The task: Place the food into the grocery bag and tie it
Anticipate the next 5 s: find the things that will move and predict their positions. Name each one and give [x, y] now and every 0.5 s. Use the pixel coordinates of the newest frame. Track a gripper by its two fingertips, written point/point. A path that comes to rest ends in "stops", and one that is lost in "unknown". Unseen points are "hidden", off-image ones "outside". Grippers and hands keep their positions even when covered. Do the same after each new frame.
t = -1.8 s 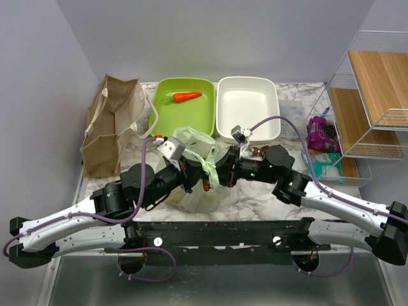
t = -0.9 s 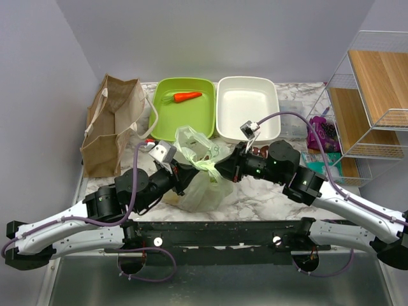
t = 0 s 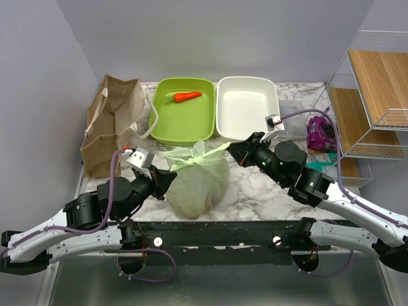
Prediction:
light green plastic bag: [196, 180] [193, 181] [205, 180] [204, 182] [203, 182] [203, 182] [203, 182] [202, 182] [202, 182] [198, 180] [195, 178]
robot's left gripper: [175, 172]/[175, 172] [160, 182]/[160, 182] [147, 184]/[147, 184] [183, 163]/[198, 176] [193, 167]/[203, 178] [190, 170]/[201, 180] [192, 167]/[200, 174] [190, 165]/[198, 171] [193, 167]/[193, 167] [180, 183]/[180, 183] [174, 193]/[174, 193]
robot's right gripper: [228, 143]/[228, 143] [221, 144]/[222, 144] [233, 147]/[233, 147] [231, 143]/[231, 143] [230, 144]/[230, 144] [229, 145]/[230, 144] [229, 146]/[230, 146] [229, 147]/[230, 147] [229, 146]/[230, 146] [228, 144]/[229, 144] [228, 155]/[229, 155]

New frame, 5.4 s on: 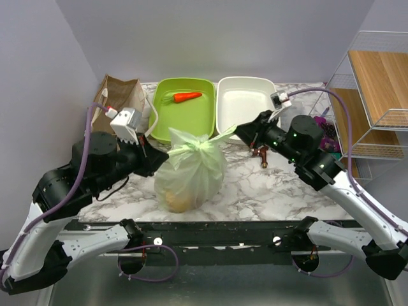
light green plastic bag: [191, 170] [213, 174] [218, 181] [216, 179] [215, 178] [215, 178] [215, 182] [210, 165] [213, 170] [214, 175] [213, 175]
robot's left gripper: [168, 154]/[168, 154] [168, 171]/[168, 171] [169, 179]/[177, 180] [193, 164]/[204, 172] [202, 166]/[211, 174] [210, 170]/[210, 170] [193, 181]/[193, 181] [191, 165]/[191, 165] [193, 156]/[193, 156] [191, 175]/[191, 175] [187, 175]/[189, 175]
robot's right gripper: [234, 126]/[235, 126] [256, 153]/[257, 153] [257, 165]/[258, 165] [254, 158]/[255, 158] [252, 156]/[253, 156] [252, 155]/[252, 155] [249, 161]/[250, 161] [250, 146]/[250, 146] [261, 146]/[261, 146] [253, 164]/[254, 164] [252, 165]/[253, 166]

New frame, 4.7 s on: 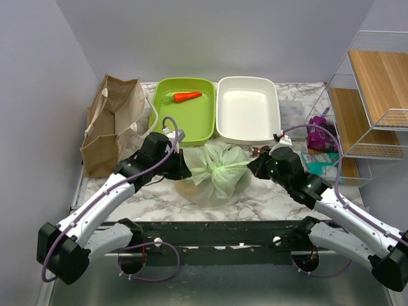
brown tote bag: [113, 125] [113, 125] [113, 125] [113, 125] [114, 125] [118, 127] [131, 147] [143, 162] [152, 165] [156, 170] [157, 172]
robot's left gripper: [190, 173]/[190, 173] [173, 160]/[186, 162] [118, 117]/[144, 114] [81, 104]/[108, 102] [78, 121]/[101, 120] [100, 125]/[100, 125] [108, 141]/[108, 141] [124, 159]/[124, 159] [130, 160]/[130, 160] [137, 164]/[137, 164] [139, 166]/[139, 166]
robot's right gripper: [250, 163]/[251, 163] [251, 156]/[262, 157] [251, 142]/[267, 143] [248, 146]/[264, 146] [246, 149]/[262, 149] [247, 149]/[263, 149] [252, 137]/[269, 137] [262, 131]/[285, 130] [280, 134]/[305, 134] [293, 137]/[315, 139] [304, 135]/[325, 137]

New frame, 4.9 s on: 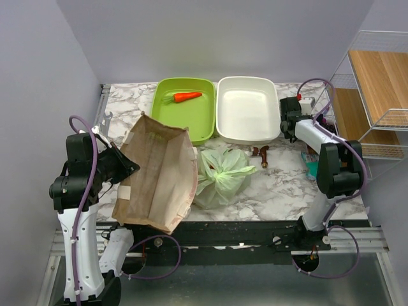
brown tote bag: [157, 172] [157, 173] [158, 170] [159, 168] [163, 166] [164, 164] [164, 165] [165, 167] [166, 166] [167, 162] [166, 161]
purple snack pouch: [323, 135] [321, 135] [321, 135] [321, 135] [318, 136] [314, 138] [302, 126] [290, 116] [276, 106] [252, 92] [212, 93]
teal snack pouch: [322, 166] [322, 166] [322, 166] [322, 166] [319, 168] [317, 170] [311, 168] [307, 167] stops
robot's left gripper: [139, 166]/[139, 166] [140, 166]/[140, 166] [142, 163]/[142, 163] [143, 160]/[143, 160] [147, 155]/[147, 155] [149, 152]/[149, 152] [149, 153]/[149, 153] [148, 155]/[148, 155] [149, 155]/[149, 155] [151, 151]/[151, 151] [155, 149]/[155, 149]
robot's right gripper: [301, 135]/[322, 137] [310, 136]/[327, 138] [317, 137]/[322, 138] [318, 137]/[319, 137] [314, 138]/[315, 138] [310, 140]/[310, 140] [303, 121]/[304, 121] [291, 115]/[292, 116] [280, 109]/[281, 109] [268, 85]/[268, 85] [213, 97]/[213, 97]

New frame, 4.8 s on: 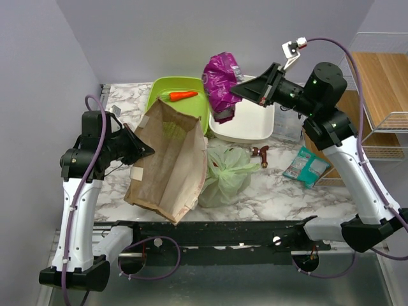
brown tote bag: [168, 160] [163, 164] [158, 167] [157, 161] [158, 157] [159, 158] stops
purple snack pouch: [222, 87] [190, 105] [157, 124] [151, 134] [156, 146] [156, 159] [156, 161] stops
robot's left gripper: [154, 150]/[154, 150] [156, 153]/[156, 153] [149, 153]/[149, 153] [144, 149]/[144, 149] [139, 147]/[139, 147] [138, 148]/[138, 148] [139, 149]/[139, 149] [139, 150]/[139, 150] [140, 152]/[140, 152] stops
robot's right gripper: [232, 87]/[232, 87] [173, 124]/[173, 124] [153, 129]/[153, 129] [152, 139]/[152, 139] [155, 130]/[157, 130] [143, 121]/[156, 117] [180, 105]/[201, 100] [246, 123]/[270, 121] [281, 162]/[304, 165] [279, 163]/[301, 167] [284, 166]/[303, 172]

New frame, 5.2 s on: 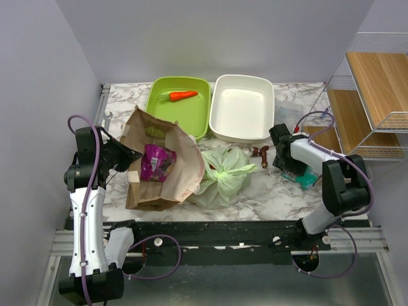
teal snack pouch: [303, 170] [300, 170] [294, 162] [289, 142] [277, 116] [246, 90] [176, 98] [147, 121] [161, 164] [164, 171] [164, 173]
robot's right gripper: [285, 169]/[301, 175] [289, 170]/[295, 172] [285, 163]/[290, 165] [285, 144]/[289, 146] [275, 120]/[278, 122] [251, 96]/[254, 97] [184, 99]/[186, 99] [147, 128]/[149, 128] [156, 151]/[172, 146] [181, 148]/[201, 140] [190, 151]/[191, 150]

